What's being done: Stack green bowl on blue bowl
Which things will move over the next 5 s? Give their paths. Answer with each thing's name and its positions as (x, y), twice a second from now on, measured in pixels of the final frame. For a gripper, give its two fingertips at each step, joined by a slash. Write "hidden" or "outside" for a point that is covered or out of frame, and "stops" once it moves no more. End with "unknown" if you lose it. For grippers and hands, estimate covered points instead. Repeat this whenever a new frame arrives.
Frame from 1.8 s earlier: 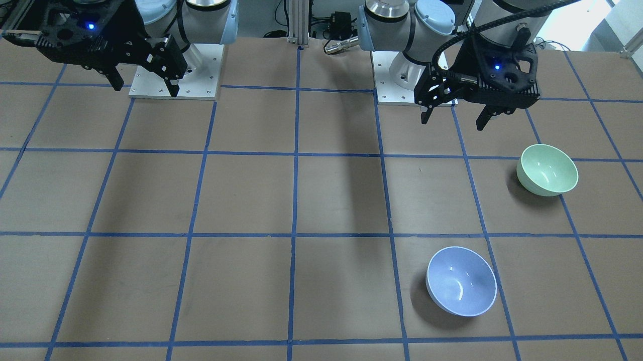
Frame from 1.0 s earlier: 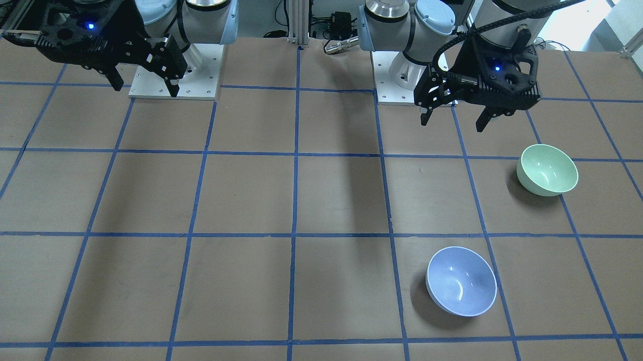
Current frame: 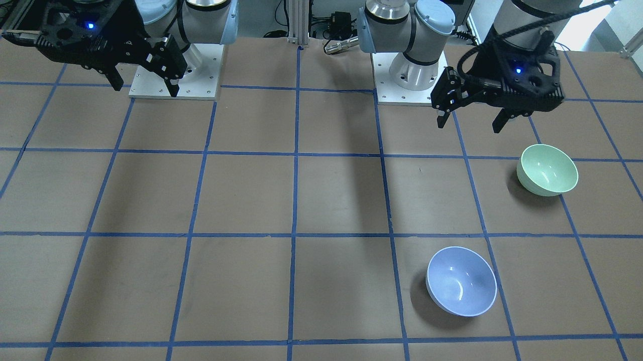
robot's left gripper: (491, 131)/(441, 126) (533, 140)/(487, 138) (559, 141)/(520, 141) (587, 148)/(552, 147) (592, 158)/(562, 153) (594, 171)/(565, 163) (583, 176)/(556, 169) (576, 176)/(550, 170) (571, 176)/(545, 171) (568, 176)/(543, 171) (565, 177)/(543, 173)

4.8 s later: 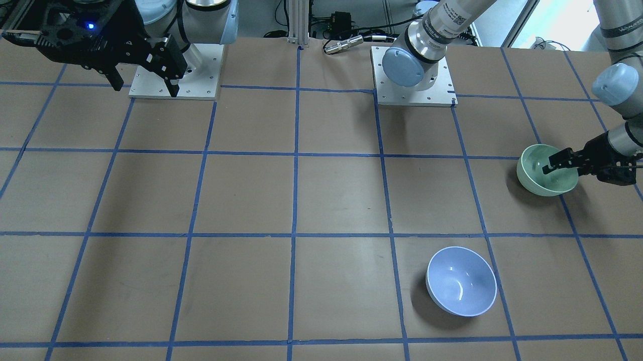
green bowl: (548, 170) (547, 170) (547, 169) (546, 168) (546, 168) (549, 170) (556, 176) (563, 181) (554, 193) (524, 212) (499, 230)
robot's left gripper: (567, 177)/(543, 172) (560, 178)/(544, 174) (553, 177)/(549, 176) (554, 177)/(550, 176) (555, 175)/(552, 175) (554, 174)/(551, 173) (563, 174)/(560, 173) (578, 184)/(575, 183) (573, 198)/(569, 198) (541, 214)/(537, 214) (510, 232)/(507, 233)

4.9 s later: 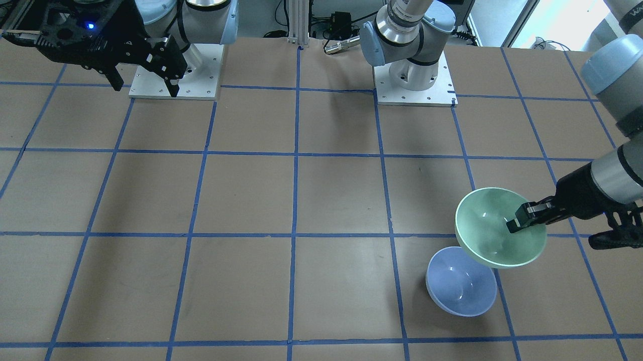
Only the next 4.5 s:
green bowl: (500, 228) (493, 241) (486, 255) (479, 269) (475, 270) (470, 273) (465, 278) stops
robot's left gripper: (513, 228)/(509, 229) (508, 246)/(505, 246) (506, 256)/(503, 257) (494, 265)/(490, 266) (488, 266)/(484, 267) (495, 259)/(477, 262) (506, 231)/(469, 235) (490, 177)/(445, 177) (473, 133)/(425, 131) (479, 131)/(431, 130)

